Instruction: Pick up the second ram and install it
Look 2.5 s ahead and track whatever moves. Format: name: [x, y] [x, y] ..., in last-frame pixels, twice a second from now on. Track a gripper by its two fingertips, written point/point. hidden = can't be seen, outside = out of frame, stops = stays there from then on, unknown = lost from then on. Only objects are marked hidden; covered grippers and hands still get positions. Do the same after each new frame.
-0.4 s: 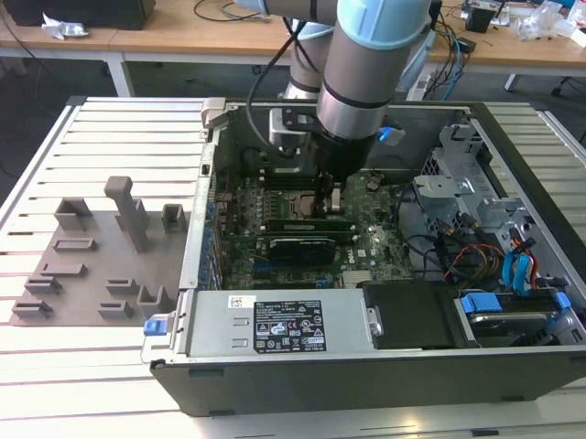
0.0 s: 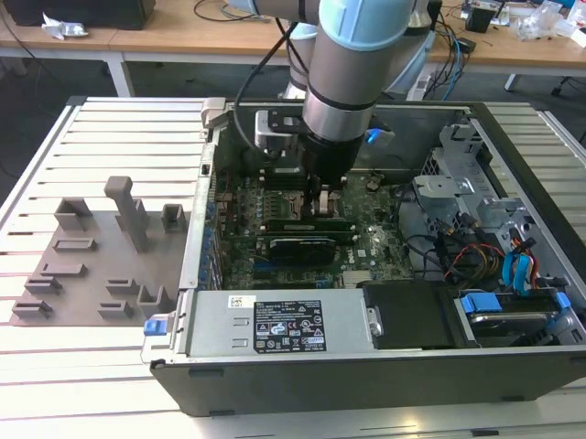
gripper: [303, 218]/[303, 218] [291, 220]/[291, 220] stops

